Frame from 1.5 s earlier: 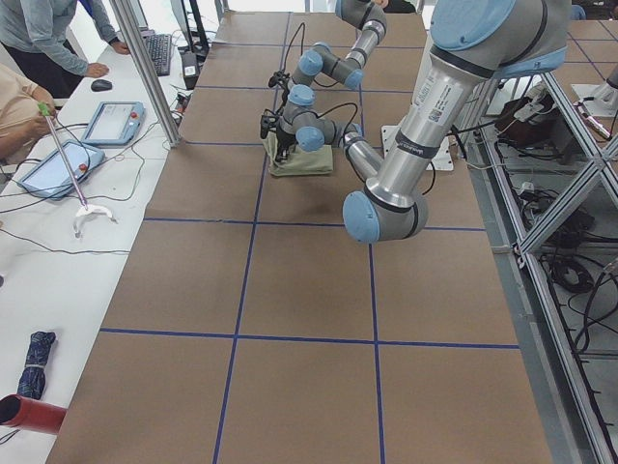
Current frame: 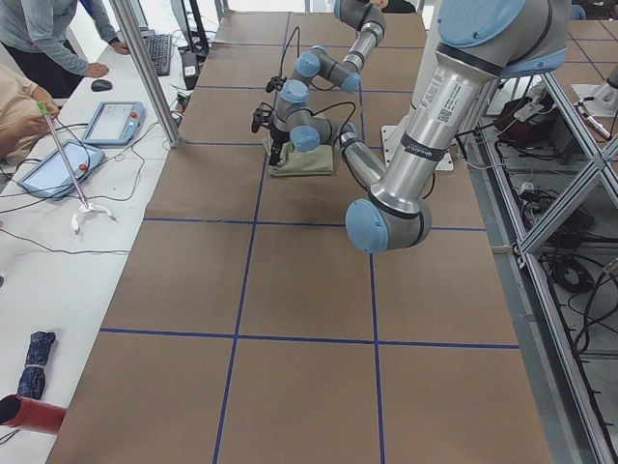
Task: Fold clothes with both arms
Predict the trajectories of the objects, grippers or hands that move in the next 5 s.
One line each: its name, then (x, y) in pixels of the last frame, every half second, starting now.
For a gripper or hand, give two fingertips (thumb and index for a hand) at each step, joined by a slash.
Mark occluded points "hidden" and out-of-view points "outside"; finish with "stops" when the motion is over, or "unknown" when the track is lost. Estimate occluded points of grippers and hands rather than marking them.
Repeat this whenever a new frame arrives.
reacher stick with green handle: (69, 167) (64, 163) (60, 159) (57, 155) (54, 154) (57, 154) (62, 142) (68, 138) (73, 140) stops
hand of person in grey on the left: (102, 66)/(108, 71) (102, 66)/(108, 71) (102, 69)/(107, 74) (102, 75)/(106, 80) (103, 79)/(108, 84) stops
robot's left gripper: (271, 165)/(275, 146) (271, 165)/(275, 146) (271, 164)/(275, 146) (273, 166)/(275, 147) (273, 167)/(274, 149) (272, 164)/(271, 153) (271, 161)/(271, 160) (264, 169)/(264, 169) (260, 173)/(263, 162) (243, 202)/(258, 185) (239, 278)/(259, 255)
robot's right gripper: (276, 130)/(278, 127) (270, 126)/(270, 125) (263, 128)/(267, 123) (257, 117)/(263, 106) (258, 97)/(260, 87) (259, 96)/(261, 86) (259, 97)/(262, 86) (261, 98)/(263, 87) (261, 92)/(262, 81) (263, 53)/(261, 44) (287, 23)/(286, 16)

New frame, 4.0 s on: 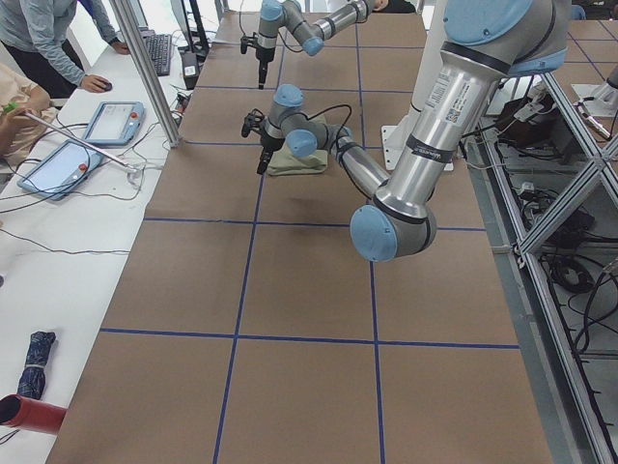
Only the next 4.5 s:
robot's left gripper: (259, 173)/(264, 162) (241, 207)/(257, 190) (239, 284)/(259, 261) (247, 327)/(262, 295) (262, 333)/(275, 299) (271, 341)/(282, 307) stops
robot's right gripper: (261, 90)/(262, 79) (264, 49)/(262, 40) (289, 22)/(288, 14) (304, 11)/(305, 2) (307, 10)/(308, 1) stops

